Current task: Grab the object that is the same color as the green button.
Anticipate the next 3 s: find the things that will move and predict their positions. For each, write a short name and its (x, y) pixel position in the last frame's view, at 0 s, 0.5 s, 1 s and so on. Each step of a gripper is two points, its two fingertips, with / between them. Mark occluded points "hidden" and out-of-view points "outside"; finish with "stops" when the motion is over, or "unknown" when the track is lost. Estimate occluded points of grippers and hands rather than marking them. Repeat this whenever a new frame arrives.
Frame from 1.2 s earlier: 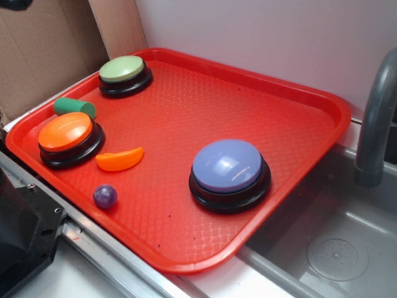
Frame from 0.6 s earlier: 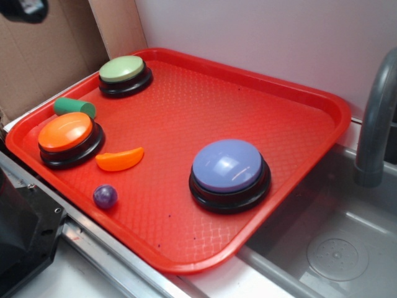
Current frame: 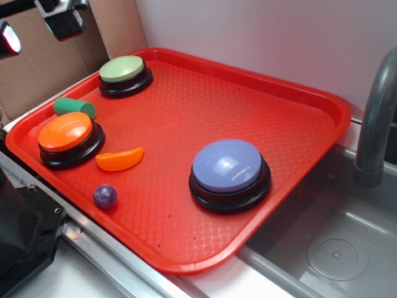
green cylinder: (74, 109) (74, 109) (74, 109) (74, 109) (74, 109) (71, 98) (72, 62)
black robot gripper: (16, 53)/(58, 38) (30, 83)/(70, 64) (40, 98)/(77, 79) (49, 112)/(84, 94) (56, 120)/(84, 103) (54, 108)/(81, 94) (56, 69)/(84, 60)

